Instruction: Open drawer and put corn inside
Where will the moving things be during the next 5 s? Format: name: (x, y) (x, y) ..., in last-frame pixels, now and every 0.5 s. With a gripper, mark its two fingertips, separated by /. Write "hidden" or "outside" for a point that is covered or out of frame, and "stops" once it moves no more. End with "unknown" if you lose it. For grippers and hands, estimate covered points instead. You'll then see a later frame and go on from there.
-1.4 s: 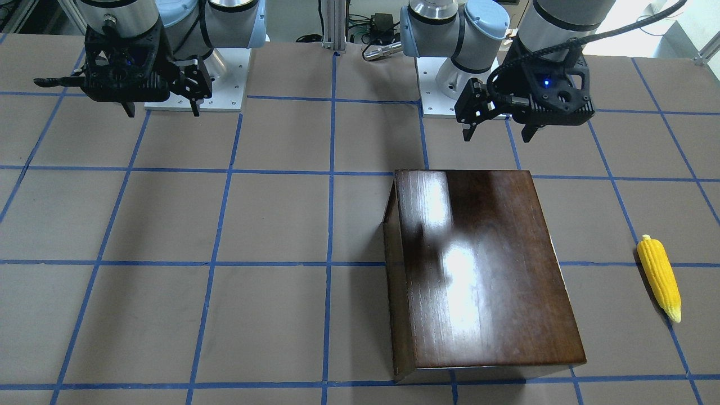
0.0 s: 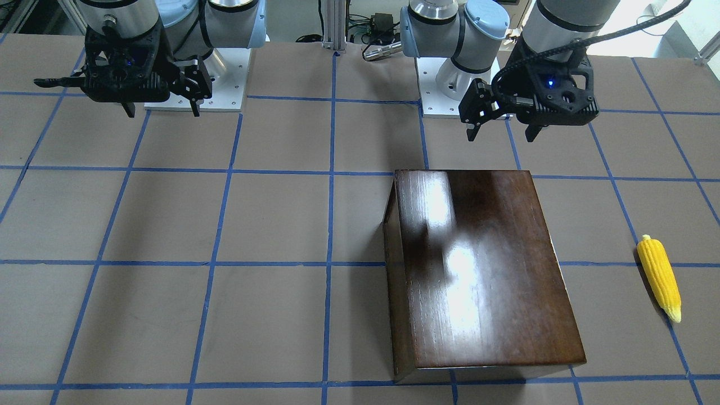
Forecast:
robot's left gripper: (524, 139)/(471, 139) (554, 145)/(502, 147) (622, 161)/(575, 166) (661, 186)/(614, 188) (653, 216)/(608, 217) (640, 245)/(599, 246) (617, 262)/(580, 259) (595, 270)/(562, 264) (580, 273)/(548, 267) (573, 276)/(542, 271) (574, 278)/(543, 272)

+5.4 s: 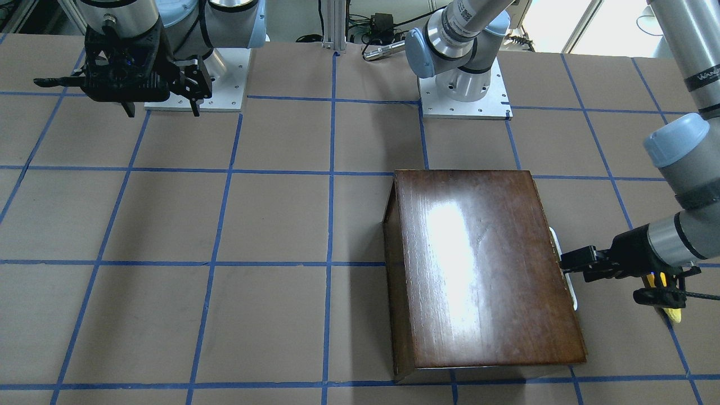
wooden drawer with pale interior: (491, 270) (507, 270) (523, 270) (536, 270) (549, 270) (554, 270) stops
robot's left gripper: (581, 277)/(550, 272) (596, 273)/(567, 270) (612, 269)/(585, 267) (625, 266)/(599, 264) (635, 263)/(609, 262) (639, 261)/(614, 261) (649, 261)/(623, 260) (683, 260)/(651, 259) (698, 269)/(660, 267) (684, 276)/(648, 275) (674, 276)/(639, 275)

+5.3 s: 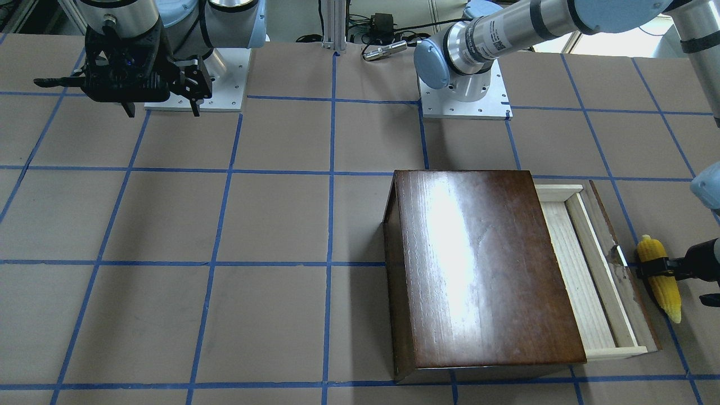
yellow corn cob: (659, 278) (660, 278) (661, 278) (662, 278) (664, 278) (667, 277) (670, 276) (660, 267) (649, 257) (626, 252) (611, 254)
robot's left gripper: (673, 276)/(638, 274) (671, 276)/(637, 275) (664, 278)/(637, 276) (659, 278)/(640, 277) (658, 278)/(641, 277) (650, 278)/(648, 278) (650, 278)/(648, 278) (664, 270)/(662, 270) (650, 258)/(647, 257) (600, 259)/(598, 258) (591, 259)/(583, 258)

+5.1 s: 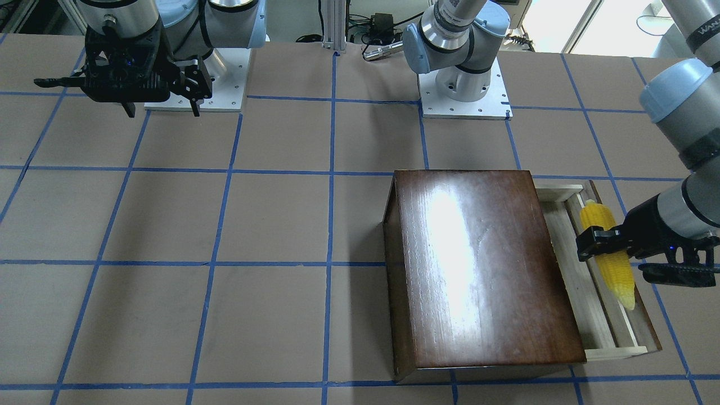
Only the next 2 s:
yellow corn cob: (608, 254) (600, 265) (593, 276) (589, 281) (589, 281)
robot's left gripper: (597, 259)/(579, 257) (623, 248)/(577, 244) (611, 197)/(560, 193) (546, 168)/(492, 167) (504, 153)/(449, 149)

